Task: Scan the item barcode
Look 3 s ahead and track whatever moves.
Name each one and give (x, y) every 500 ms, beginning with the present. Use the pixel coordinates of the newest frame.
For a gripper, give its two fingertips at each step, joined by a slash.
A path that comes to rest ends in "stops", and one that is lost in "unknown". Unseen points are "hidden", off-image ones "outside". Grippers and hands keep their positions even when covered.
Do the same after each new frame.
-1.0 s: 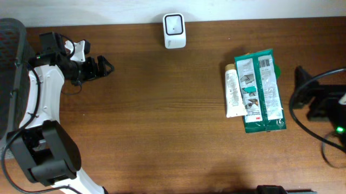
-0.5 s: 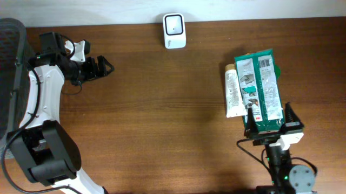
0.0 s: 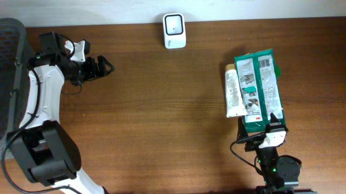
robot's left gripper: (93, 76)/(113, 68) (93, 76)/(113, 68) (82, 77)/(110, 78) (94, 111)/(123, 118) (91, 120)/(121, 125) stops

